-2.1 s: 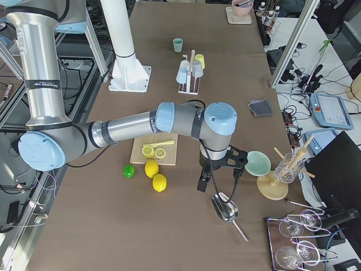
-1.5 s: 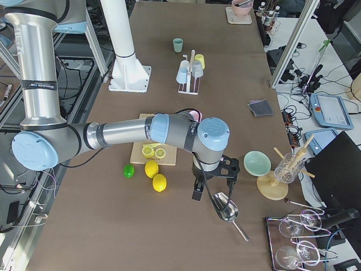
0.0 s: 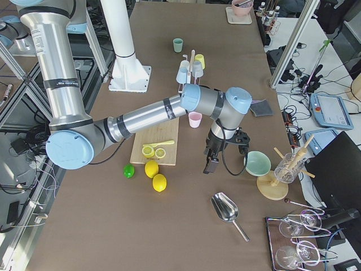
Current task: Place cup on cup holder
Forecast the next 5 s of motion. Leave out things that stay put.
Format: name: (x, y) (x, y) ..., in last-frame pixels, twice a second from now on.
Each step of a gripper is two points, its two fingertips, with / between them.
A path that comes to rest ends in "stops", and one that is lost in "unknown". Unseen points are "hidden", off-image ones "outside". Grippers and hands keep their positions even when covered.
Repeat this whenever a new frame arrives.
robot's left gripper: outside outside/(205, 2) (208, 1)/(204, 4) (208, 2)/(204, 4) (208, 2)/(204, 5) (208, 2)/(204, 5) (209, 7)/(206, 9) (207, 17)/(207, 20) (204, 25)/(206, 29) (201, 33)/(203, 38) (196, 39)/(198, 43)
robot's right gripper: (206, 155)/(205, 172) (206, 139)/(209, 154) (212, 126)/(217, 140) (219, 113)/(226, 125) (213, 106)/(222, 116) (211, 108)/(222, 118) (206, 108)/(217, 119) (202, 107)/(211, 118) (200, 106)/(208, 117) (197, 109)/(204, 119) (195, 112)/(203, 122)

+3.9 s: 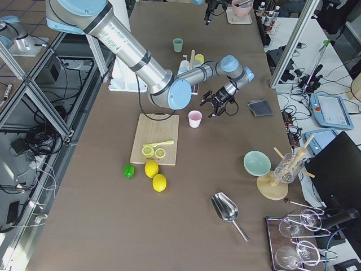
pink cup: (195, 119) (195, 119) (195, 119) (195, 119) (195, 119) (195, 119) (196, 119) (197, 119) (206, 114) (214, 111) (221, 111)
robot's left gripper: (205, 23)/(206, 27) (202, 31)/(204, 36) (197, 37)/(200, 41) (192, 43)/(195, 47) (189, 45)/(191, 50) (186, 46)/(188, 51) (182, 46)/(184, 51) (180, 46)/(182, 52) (179, 47)/(181, 52) stops
robot's right gripper: (200, 106)/(208, 117) (198, 108)/(205, 118) (195, 111)/(203, 121) (194, 113)/(202, 123) (192, 114)/(200, 124) (192, 115)/(199, 125) (192, 116)/(198, 125) (193, 116)/(200, 124) (201, 114)/(208, 122) (213, 105)/(221, 114) (223, 103)/(231, 111)

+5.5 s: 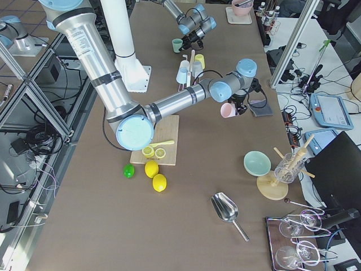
pink cup: (228, 111) (232, 101) (236, 92) (237, 82) (228, 70) (219, 59) (211, 60) (207, 60) (204, 61) (201, 64) (197, 74)
mint green cup: (177, 46) (183, 39) (189, 32) (194, 25) (201, 21) (207, 17) (211, 18) (211, 18) (209, 16) (206, 15) (196, 13)
robot's left gripper: (177, 48)/(179, 52) (182, 45)/(184, 49) (189, 37)/(191, 40) (195, 29)/(196, 31) (201, 24)/(202, 25) (209, 21)/(209, 22) (215, 21)/(214, 22) (216, 23)/(213, 23) (212, 20)/(207, 20) (213, 15)/(207, 15) (202, 11)/(194, 11)
robot's right gripper: (229, 105)/(236, 114) (234, 113)/(243, 122) (240, 104)/(249, 111) (233, 73)/(241, 80) (223, 59)/(232, 65) (215, 57)/(222, 63) (208, 58)/(216, 64) (200, 57)/(208, 62) (197, 60)/(205, 64) stops

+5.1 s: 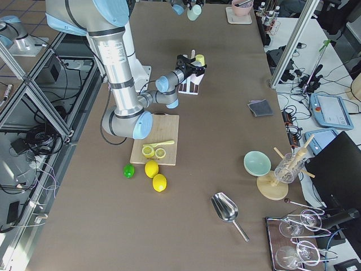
mint green cup: (194, 12) (191, 21) (188, 30) (185, 39) (182, 45) (182, 48) (184, 50) (184, 52) (184, 56) (183, 59) (183, 60)
robot's left gripper: (200, 11)/(191, 11) (195, 12)/(185, 13) (191, 23)/(181, 24) (190, 38)/(181, 39) (186, 45)/(176, 45) (187, 45)/(178, 46) (189, 47)/(180, 48) (189, 48)/(180, 50) (189, 48)/(180, 50) (190, 47)/(178, 49) (191, 45)/(179, 47)
robot's right gripper: (196, 59)/(207, 65) (200, 64)/(211, 70) (209, 89)/(221, 99) (217, 121)/(223, 137) (219, 158)/(218, 175) (216, 174)/(212, 192) (218, 171)/(213, 189) (218, 172)/(211, 190) (215, 173)/(207, 191) (208, 173)/(200, 191) (208, 173)/(200, 190)

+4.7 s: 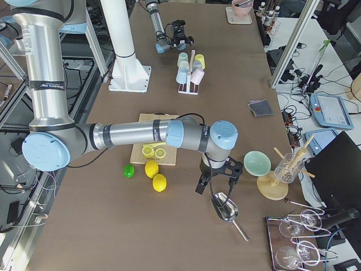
robot's left gripper: (190, 47)/(178, 49) (192, 43)/(180, 45) (202, 42)/(190, 44) (217, 43)/(207, 47) (221, 47)/(213, 52) (218, 39)/(213, 44) (212, 20)/(210, 26) (204, 6)/(203, 10) outside/(201, 3) outside/(199, 1) outside

